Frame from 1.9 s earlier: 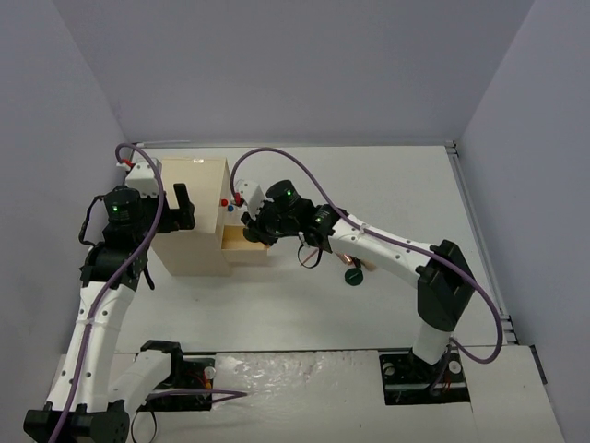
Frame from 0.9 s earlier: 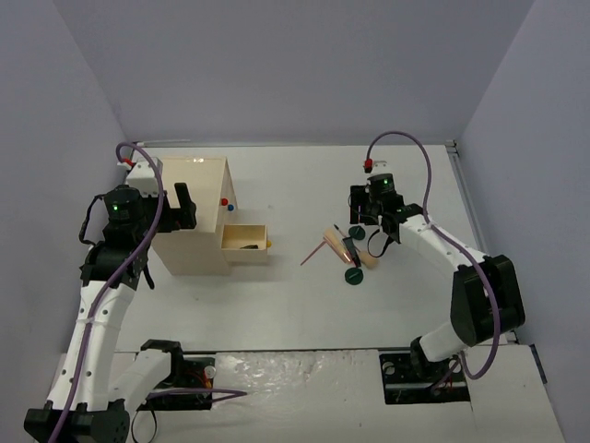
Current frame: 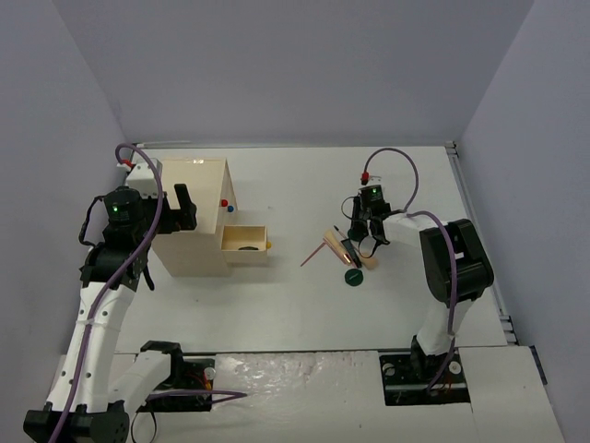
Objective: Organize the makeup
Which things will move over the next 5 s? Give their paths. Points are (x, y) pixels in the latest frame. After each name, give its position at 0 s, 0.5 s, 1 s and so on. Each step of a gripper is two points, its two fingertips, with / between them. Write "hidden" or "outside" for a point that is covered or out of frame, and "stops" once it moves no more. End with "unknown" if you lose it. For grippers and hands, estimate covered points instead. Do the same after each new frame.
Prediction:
dark green round puff: (356, 234) (357, 236) (358, 238) (314, 213) (269, 223) (242, 240) stops
dark green round puff: (354, 277) (354, 277) (354, 277) (354, 277) (354, 277) (354, 277) (354, 277) (354, 277) (354, 277) (353, 278) (328, 258)
robot's right gripper: (356, 227)/(360, 227) (357, 230)/(364, 231) (361, 231)/(361, 231) (326, 197)/(326, 197) (248, 211)/(248, 211) (236, 233)/(245, 222) (289, 227)/(312, 215) (344, 271)/(364, 269) (342, 276)/(358, 274) (348, 278)/(353, 277) (335, 273)/(335, 273)

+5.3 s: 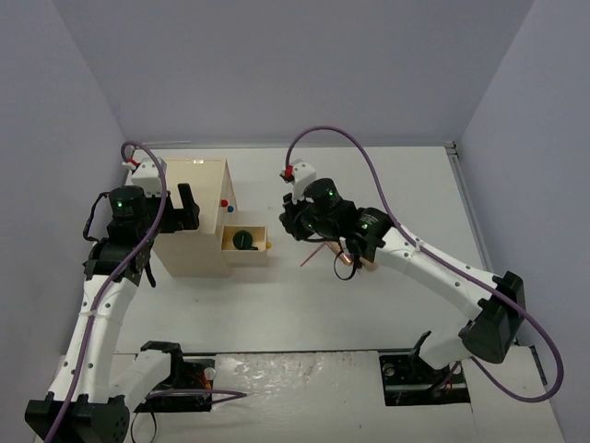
dark green round puff: (295, 226) (253, 234) (247, 241) stops
beige makeup sponge: (368, 261) (368, 261) (368, 261) (368, 261) (368, 261) (369, 260) (367, 254) (305, 212) (241, 234) hidden hidden
robot's right gripper: (285, 223)/(285, 223) (246, 241)/(246, 241) (241, 240)/(253, 228) (335, 227)/(361, 222) (364, 251)/(384, 252) (368, 257)/(374, 257) (372, 248)/(372, 248) (293, 203)/(293, 203) (240, 230)/(240, 230) (230, 236)/(238, 225) (266, 231)/(283, 208)

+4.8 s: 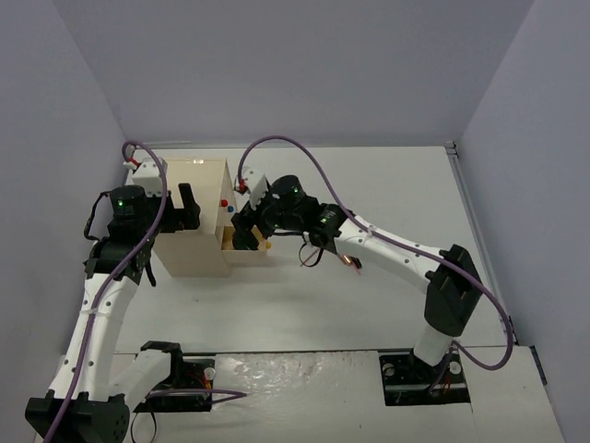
dark green round puff: (242, 241) (242, 241) (240, 241) (227, 241) hidden hidden hidden hidden hidden hidden hidden
dark green round puff: (246, 242) (246, 242) (244, 242) (231, 242) hidden hidden hidden hidden hidden hidden hidden
cream drawer with yellow knob: (245, 245) (245, 245) (243, 245) (229, 245) (209, 245) (204, 245) stops
robot's left gripper: (165, 207)/(199, 206) (150, 187)/(186, 184) (158, 194)/(192, 190) (169, 193)/(202, 190) stops
robot's right gripper: (237, 233)/(252, 211) (280, 248)/(293, 227) (269, 250)/(274, 237) (253, 247)/(257, 234) (234, 246)/(237, 233) (225, 246)/(230, 231) (243, 219)/(249, 204) (235, 216)/(240, 201) (231, 214)/(234, 200) (229, 213)/(230, 207) (231, 211)/(231, 208)

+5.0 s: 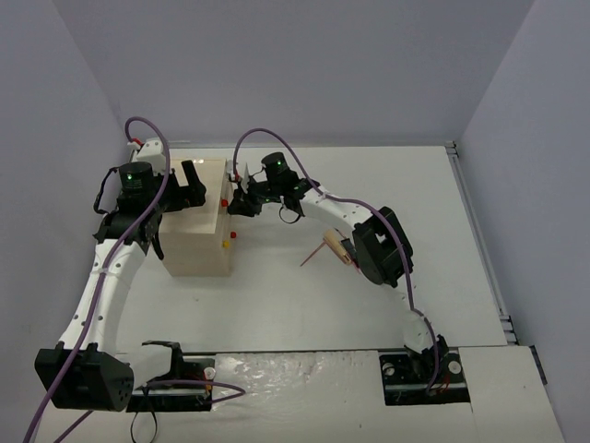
cream drawer with blue knob: (206, 209) (226, 209) (241, 209) (245, 209) stops
beige tube with rose-gold cap: (337, 246) (337, 246) (337, 246) (337, 246) (337, 246) (337, 246) (337, 246) (337, 246) (331, 234) (306, 208) (284, 210)
robot's left gripper: (173, 192)/(205, 188) (170, 192)/(202, 188) (170, 192)/(202, 187) (170, 192)/(202, 187) (170, 192)/(203, 188) (161, 201)/(195, 197) (145, 208)/(182, 204) stops
robot's right gripper: (231, 211)/(232, 208) (253, 210)/(253, 207) (266, 209)/(266, 207) (270, 212)/(271, 209) (286, 209)/(295, 195) (327, 232)/(339, 226) (335, 248)/(343, 245) (336, 251)/(342, 249) (338, 247)/(340, 247) (287, 188)/(288, 187) (248, 200)/(256, 197)

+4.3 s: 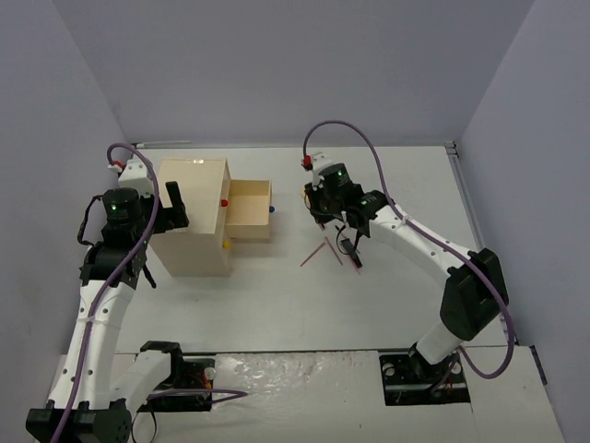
beige tube with rose-gold cap: (313, 208) (291, 209) (269, 211) (256, 212) stops
black makeup tube: (352, 253) (352, 253) (352, 253) (351, 252) (348, 249) (344, 245) (327, 227) (267, 198) (240, 215) (236, 218) (235, 218)
robot's left gripper: (147, 208)/(183, 204) (148, 208)/(184, 204) (149, 208)/(185, 204) (152, 208)/(187, 205) (152, 208)/(187, 205) (152, 208)/(187, 205) (152, 208)/(187, 205) (153, 209)/(188, 205) (154, 207)/(189, 204) (144, 180)/(180, 176) (152, 185)/(185, 181)
robot's right gripper: (313, 212)/(315, 211) (253, 187)/(254, 187) (256, 195)/(273, 187) (344, 235)/(358, 232) (351, 253)/(359, 251) (352, 253)/(354, 252) (334, 231)/(335, 231) (257, 180)/(258, 180) (239, 203)/(255, 192) (290, 203)/(304, 184) (272, 228)/(279, 206)

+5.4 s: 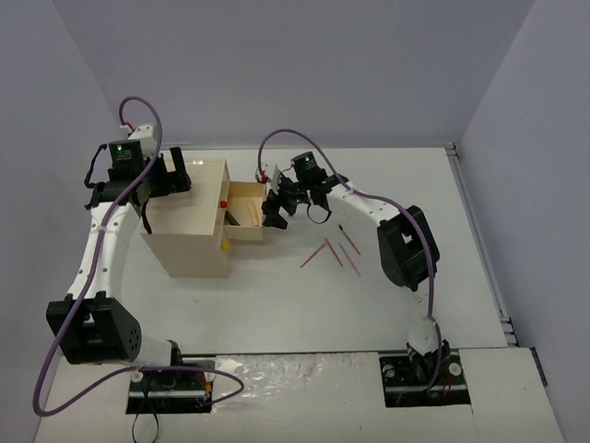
cream drawer with blue knob: (242, 211) (218, 210) (208, 209) (205, 209) (205, 209) (205, 209) (205, 209) (205, 209) hidden hidden hidden
wide cream drawer with red knob: (200, 204) (200, 204) (199, 204) (198, 204) (198, 204) (198, 204) (198, 204) (201, 204) (213, 204) (228, 204) (234, 204)
beige tube with rose-gold cap: (254, 214) (230, 212) hidden hidden hidden hidden hidden hidden hidden hidden hidden
robot's left gripper: (160, 183)/(192, 179) (161, 183)/(192, 178) (160, 183)/(191, 177) (155, 181)/(187, 176) (152, 192)/(186, 187) stops
robot's right gripper: (264, 223)/(270, 201) (240, 220)/(245, 196) (225, 217)/(233, 195) (225, 211)/(232, 186) (222, 210)/(227, 186) (221, 216)/(225, 198) (221, 211)/(222, 202) (221, 208)/(222, 205) (239, 208)/(240, 205) (258, 208)/(259, 205) (268, 210)/(269, 206)

